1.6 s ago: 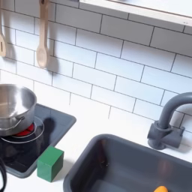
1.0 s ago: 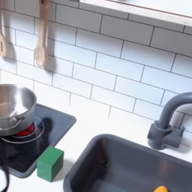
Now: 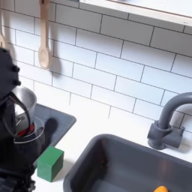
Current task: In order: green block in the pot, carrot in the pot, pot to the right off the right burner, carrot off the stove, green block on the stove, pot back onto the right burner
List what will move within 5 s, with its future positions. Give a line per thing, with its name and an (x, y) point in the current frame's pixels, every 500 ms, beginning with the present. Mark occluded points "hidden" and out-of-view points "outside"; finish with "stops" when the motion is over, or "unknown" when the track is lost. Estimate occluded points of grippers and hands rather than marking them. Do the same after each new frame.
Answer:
gripper: outside (6, 165) (19, 150) (31, 141) (39, 135) (42, 132) (45, 135) (46, 141) (49, 149) (50, 155) (50, 158)

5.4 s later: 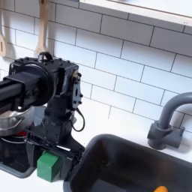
green block: (50, 164) (50, 165) (50, 163) (51, 155) (50, 140) (41, 122) (30, 100) (24, 88) (15, 81) (5, 77) (1, 77)
gripper: (50, 163) (50, 165) (49, 168) (52, 156) (53, 139) (46, 124) (34, 96) (28, 86) (18, 80) (7, 75) outside

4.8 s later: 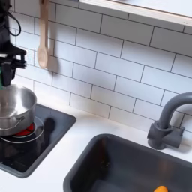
green block: (1, 77) hidden hidden (6, 106) stops
gripper: outside outside outside outside outside (13, 89) (30, 101) (38, 114) (61, 126) (79, 141) (98, 154)

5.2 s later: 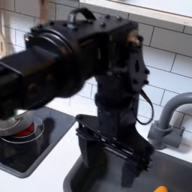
gripper: (108, 163) (133, 185) outside outside outside outside outside outside outside outside outside

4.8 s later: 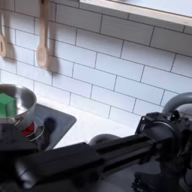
toy carrot: hidden hidden hidden (155, 190) (157, 187) (155, 179) (139, 164) (120, 143) (101, 125) (83, 110) (64, 95)
gripper: outside outside outside outside outside (153, 178) (139, 162) (122, 139) (100, 121) (81, 107) (65, 92)

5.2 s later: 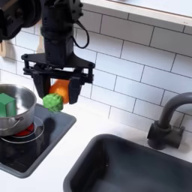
toy carrot: (59, 93) (43, 86) (28, 86) (13, 84) (8, 81) (9, 85) (16, 107) (14, 112) stops
gripper: (60, 90) (46, 83) (28, 82) (13, 81) (7, 78) (8, 77) (4, 77) outside outside outside outside

